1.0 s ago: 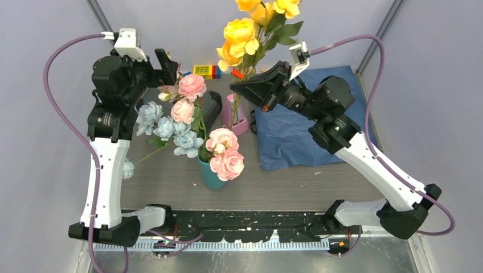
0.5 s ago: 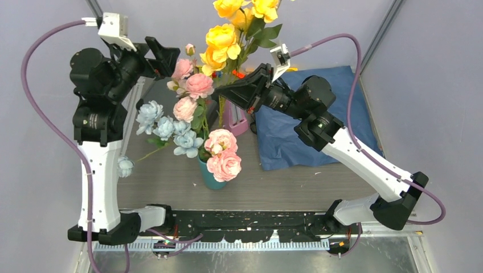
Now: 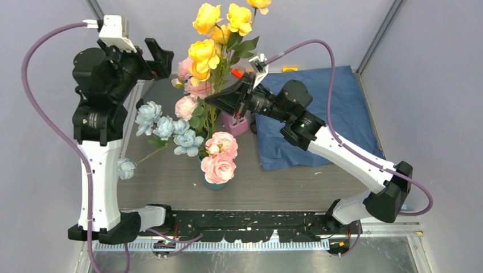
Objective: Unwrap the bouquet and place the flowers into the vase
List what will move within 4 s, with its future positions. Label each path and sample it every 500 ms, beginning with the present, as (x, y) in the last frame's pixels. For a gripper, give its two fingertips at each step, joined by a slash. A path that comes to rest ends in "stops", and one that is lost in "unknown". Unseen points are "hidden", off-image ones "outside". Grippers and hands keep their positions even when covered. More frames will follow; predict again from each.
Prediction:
yellow flower bunch: (223, 53) (216, 67) (210, 81) (208, 90) (212, 99) (218, 102) (225, 105) (231, 108) (231, 108)
pale blue flower spray: (163, 136) (163, 136) (163, 136) (163, 136) (163, 137) (163, 138) (162, 138) (162, 139) (163, 147)
robot's left gripper: (142, 50)/(172, 51) (133, 72)/(163, 69) (135, 77)/(164, 74) (134, 79)/(163, 77) (136, 81)/(165, 79) (135, 81)/(165, 80) (136, 82)/(165, 81) (133, 84)/(163, 83) (120, 97)/(153, 96)
robot's right gripper: (206, 99)/(206, 99) (202, 112)/(203, 112) (202, 126)/(202, 126) (202, 136)/(202, 136) (202, 144)/(204, 141) (206, 148)/(213, 137) (216, 148)/(227, 134) (237, 136)/(251, 124) (283, 116)/(302, 116)

